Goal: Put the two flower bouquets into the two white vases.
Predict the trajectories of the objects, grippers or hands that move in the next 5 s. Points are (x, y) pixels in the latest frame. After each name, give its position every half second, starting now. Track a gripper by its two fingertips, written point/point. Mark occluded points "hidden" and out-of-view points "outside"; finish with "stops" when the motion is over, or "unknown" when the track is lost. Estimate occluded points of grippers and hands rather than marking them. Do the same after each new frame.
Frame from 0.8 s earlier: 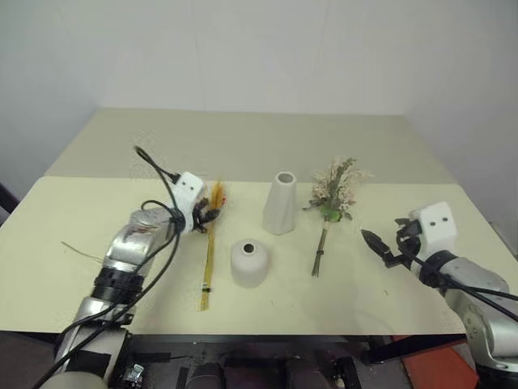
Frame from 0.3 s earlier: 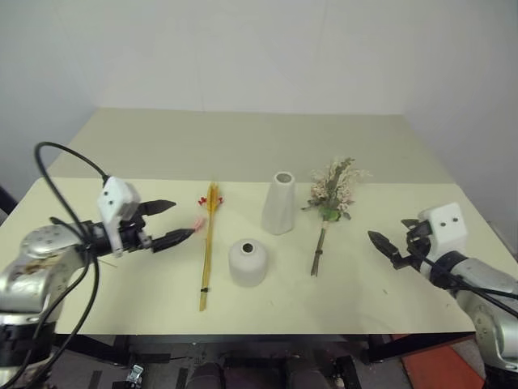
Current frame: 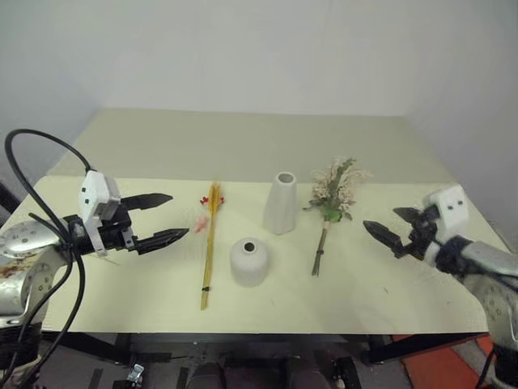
white and pink flower bouquet: (333, 204) (333, 204) (316, 182) (298, 121) (281, 59) (280, 61) (275, 91) (273, 116) (275, 123) (281, 123) (281, 124)
yellow wheat bouquet: (209, 237) (206, 237) (206, 237) (205, 237) (204, 237) (204, 237) (204, 237) (204, 237) (205, 232) (197, 191) (214, 109)
left gripper: (173, 197)/(190, 229) (189, 196)/(202, 231) (191, 194)/(202, 231) (193, 190)/(204, 227) (195, 186)/(205, 223) (195, 188)/(205, 224) (194, 189)/(204, 225) (187, 212)/(203, 236) (197, 226)/(208, 234) (196, 194)/(199, 197) (216, 134)/(219, 138)
right gripper: (393, 209)/(363, 221) (317, 223)/(311, 227) (319, 201)/(315, 204) (299, 146)/(295, 150) (279, 92)/(274, 95) (278, 101)/(273, 104) (289, 128)/(268, 134) (322, 153)/(293, 167) (352, 187)/(343, 218) (361, 210)/(361, 247) (357, 209)/(357, 247)

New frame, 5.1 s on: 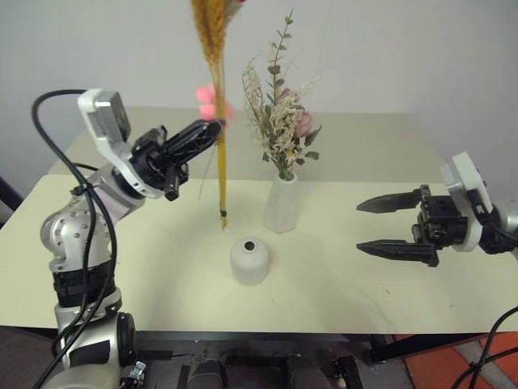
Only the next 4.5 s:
yellow wheat bouquet: (219, 91) (264, 112) (273, 121) (275, 120) (280, 135) (278, 147) (280, 164) (285, 180) (283, 176) (281, 174)
left gripper: (222, 121)/(224, 125) (259, 152)/(262, 156) (267, 156)/(270, 160) (269, 155)/(271, 159) (271, 166)/(274, 170) (269, 173)/(271, 177) (269, 187)/(271, 191) (234, 200)/(240, 219) (172, 190)/(183, 223) (173, 183)/(185, 217)
right gripper: (356, 207)/(355, 246) (353, 211)/(351, 248) (354, 214)/(352, 251) (355, 215)/(351, 252) (354, 215)/(350, 252) (354, 215)/(350, 252) (354, 215)/(350, 251) (353, 216)/(349, 252) (352, 216)/(347, 250) (354, 207)/(344, 237)

